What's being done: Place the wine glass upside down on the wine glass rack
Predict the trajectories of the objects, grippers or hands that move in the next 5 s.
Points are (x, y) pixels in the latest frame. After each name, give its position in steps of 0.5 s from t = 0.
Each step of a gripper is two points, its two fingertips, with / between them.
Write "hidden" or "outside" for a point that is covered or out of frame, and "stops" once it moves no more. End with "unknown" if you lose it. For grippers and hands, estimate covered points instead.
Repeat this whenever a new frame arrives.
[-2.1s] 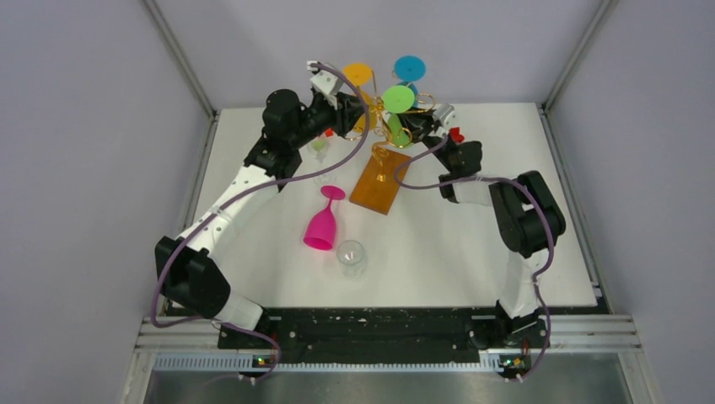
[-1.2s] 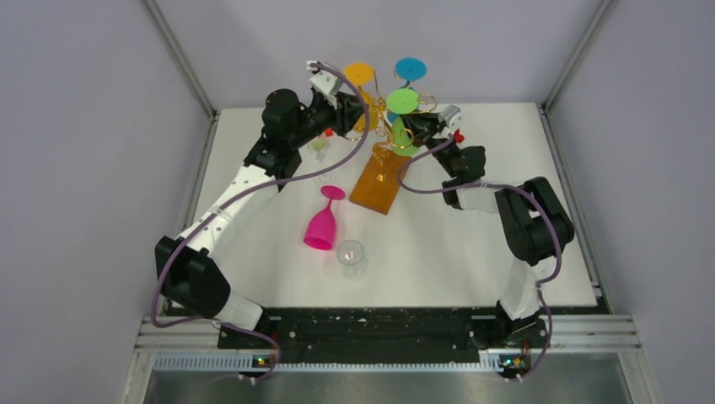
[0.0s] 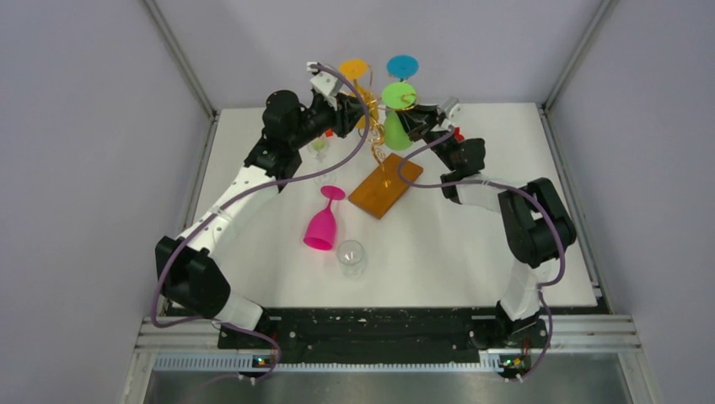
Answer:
green wine glass: (397, 121) (399, 124) (401, 126) (403, 125) (404, 124) (413, 121) (426, 121) (436, 121) (450, 111) (444, 124) (445, 127)
orange wine glass: (360, 97) (363, 97) (369, 100) (367, 100) (365, 99) (368, 100) (371, 101) stops
blue wine glass: (401, 90) (402, 94) (419, 96) (412, 96) (404, 96) (405, 97) (407, 100) (409, 108) stops
robot's right gripper: (393, 102)/(395, 100) (394, 105)/(396, 103) (395, 109)/(397, 107) (396, 107)/(398, 105) (399, 105)/(401, 104) (410, 104)/(412, 102) (425, 103)/(428, 101) (435, 102)/(438, 101) (451, 93)/(454, 92) (443, 104)/(445, 103) (444, 107)/(446, 106)

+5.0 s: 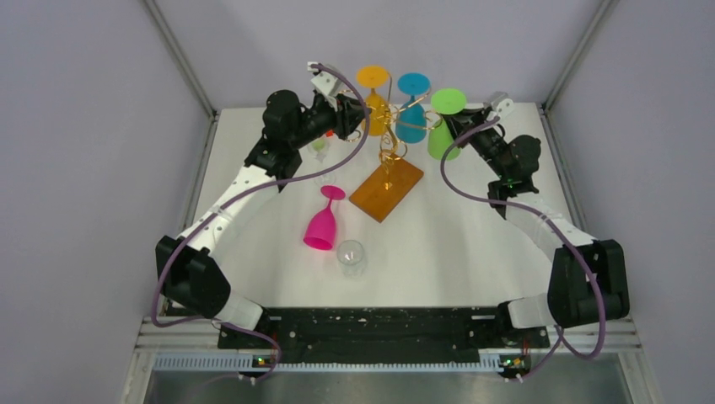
green wine glass: (445, 127) (436, 131) (428, 134) (423, 139) (423, 148) (423, 151) (424, 152) (424, 154) (425, 156) (430, 158) (432, 148)
orange wine glass: (374, 104) (376, 104) (378, 105) (380, 105) (384, 107) stops
robot's left gripper: (364, 103)/(370, 108) (364, 103)/(370, 108) (364, 104)/(370, 108) (365, 105)/(371, 110) (369, 108)/(374, 113) (379, 106)/(389, 117) (390, 106)/(402, 118) (395, 108)/(399, 112) stops
robot's right gripper: (442, 108)/(444, 106) (430, 115)/(431, 113) (423, 117)/(424, 115) (415, 123)/(416, 121) (414, 131)/(414, 129) (412, 136)/(413, 134) (413, 136)/(413, 134) (414, 137)/(415, 135) (416, 140)/(416, 138) (424, 141)/(425, 139) (426, 127)/(427, 125)

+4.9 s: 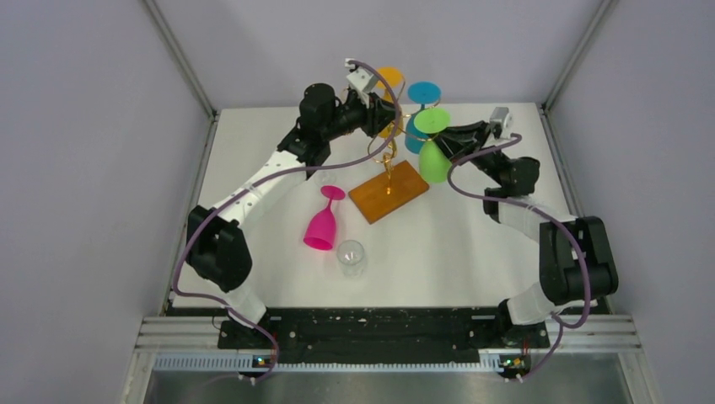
robot's left gripper: (394, 107)/(399, 111) (394, 107)/(399, 111) (394, 107)/(399, 111) (390, 104)/(403, 116) (381, 93)/(397, 107) (343, 106)/(363, 119) (303, 175)/(323, 179) (326, 229)/(344, 230) (330, 248)/(349, 251) (340, 244)/(348, 247) (341, 248)/(342, 248)
robot's right gripper: (429, 128)/(430, 126) (416, 134)/(419, 128) (417, 145)/(429, 123) (425, 143)/(444, 120) (433, 144)/(458, 125) (450, 147)/(478, 130) (451, 176)/(475, 167) (450, 183)/(474, 176) stops

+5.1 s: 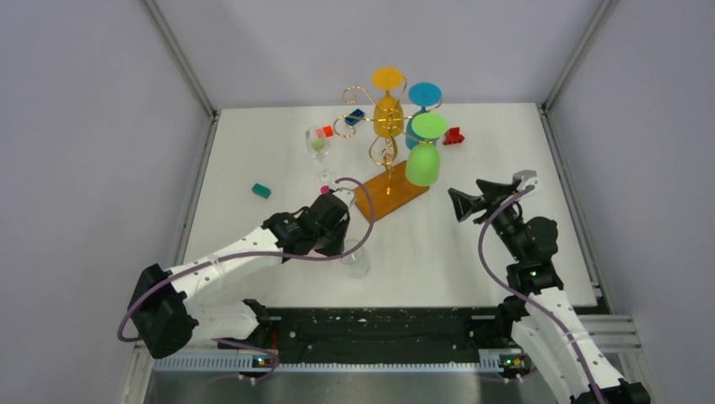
clear wine glass: (354, 259) (362, 240) (364, 215) (368, 210) (371, 210) (371, 208) (383, 201) (397, 194) (396, 186) (392, 173) (392, 161)
robot's left gripper: (341, 248)/(342, 249) (341, 227)/(342, 227) (343, 207)/(344, 207) (347, 200)/(348, 201) (352, 199)/(353, 200) (352, 196)/(353, 197) (351, 191)/(358, 198) (341, 194)/(351, 203) (338, 196)/(348, 201) stops
robot's right gripper: (451, 188)/(476, 179) (451, 177)/(472, 168) (402, 202)/(418, 194) (397, 203)/(409, 200) (393, 203)/(399, 201) (392, 202)/(393, 201) (403, 195)/(404, 195) (427, 179)/(427, 179) (412, 174)/(412, 173) (406, 154)/(406, 153) (400, 146)/(400, 146)

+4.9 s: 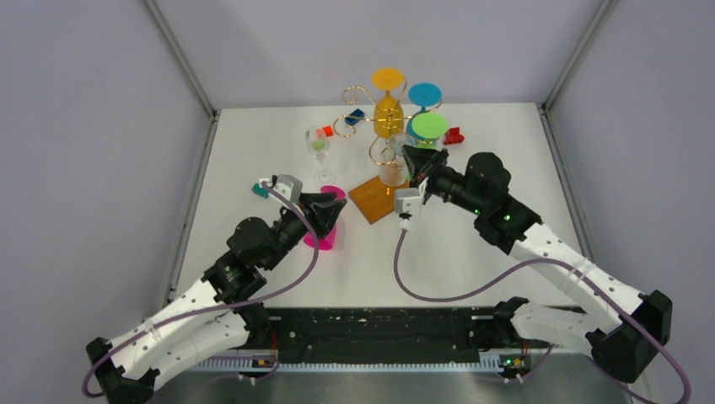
clear wine glass: (393, 163) (389, 156) (384, 156) (380, 155) (377, 161) (376, 165) (379, 169) (384, 176) (387, 171) stops
robot's right gripper: (402, 148)/(402, 147) (396, 141)/(396, 140) (389, 142)/(389, 141) (384, 142)/(384, 142) (380, 146)/(380, 146) (379, 152)/(379, 151) (382, 153)/(382, 152) (388, 164)/(388, 163) (392, 159)/(392, 158) (394, 156)/(394, 151) (393, 156)/(393, 150)

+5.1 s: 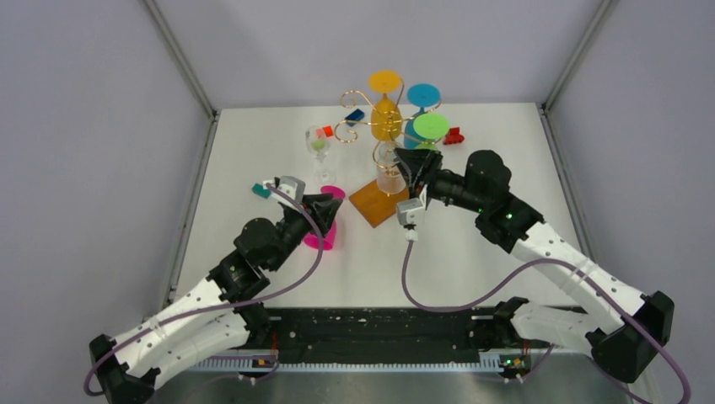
robot's left gripper: (332, 194)/(341, 198) (333, 194)/(341, 198) (333, 194)/(341, 198) (334, 194)/(342, 198) (314, 199)/(334, 202) (295, 216)/(318, 212) (299, 189)/(320, 185) (301, 170)/(325, 166) (308, 160)/(331, 156) (311, 153)/(334, 149) (314, 153)/(336, 150)
robot's right gripper: (394, 158)/(394, 151) (395, 163)/(395, 155) (395, 166)/(395, 156) (395, 172)/(394, 160) (393, 177)/(393, 157) (387, 184)/(391, 162) (398, 181)/(410, 156) (407, 188)/(419, 163) stops

